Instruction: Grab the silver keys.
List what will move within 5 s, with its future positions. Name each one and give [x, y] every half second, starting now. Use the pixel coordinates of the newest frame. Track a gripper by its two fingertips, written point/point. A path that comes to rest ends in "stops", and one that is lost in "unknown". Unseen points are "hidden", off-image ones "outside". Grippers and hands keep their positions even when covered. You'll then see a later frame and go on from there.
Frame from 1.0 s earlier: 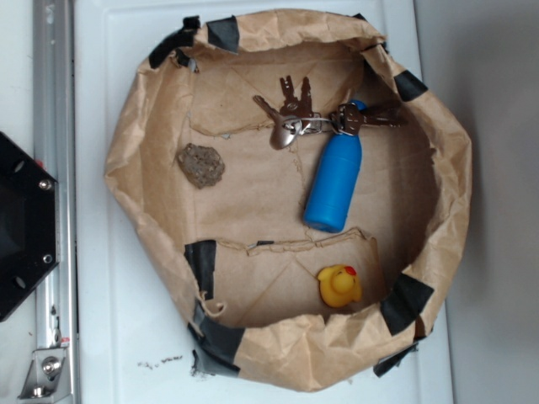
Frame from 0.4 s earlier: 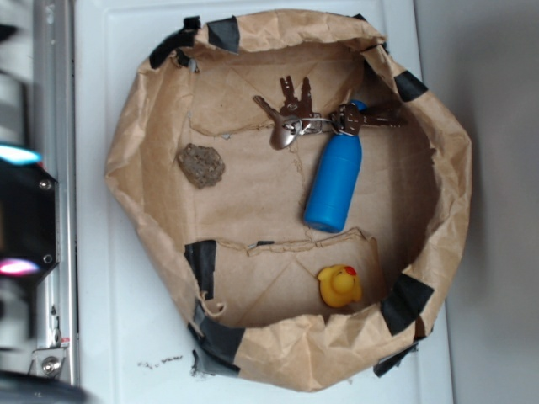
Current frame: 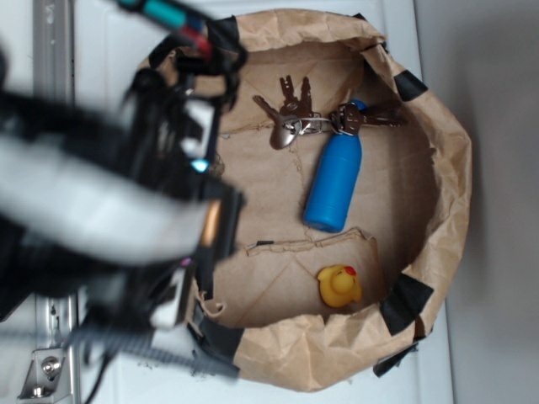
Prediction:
robot's right gripper: [208, 133]/[194, 253] [249, 90]/[237, 193] [273, 97]/[263, 192] [314, 111]/[304, 189] [311, 87]/[303, 162] [315, 58]/[312, 131] [312, 59]/[309, 132] [316, 75]/[312, 129] [305, 99]/[302, 123] [290, 73]/[287, 96] [256, 81]/[249, 104]

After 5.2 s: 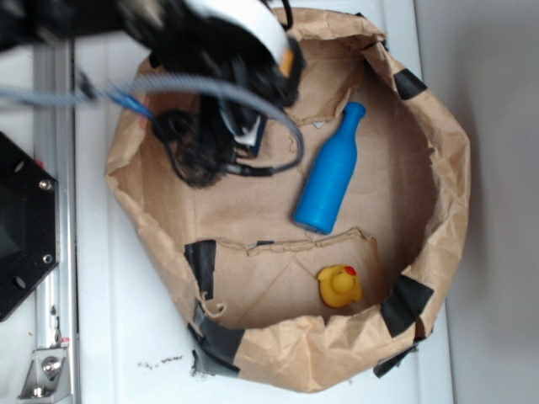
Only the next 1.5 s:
robot's right gripper: [270, 92]/[265, 116] [278, 153]/[273, 176] [273, 154]/[268, 177] [282, 158]/[278, 180]

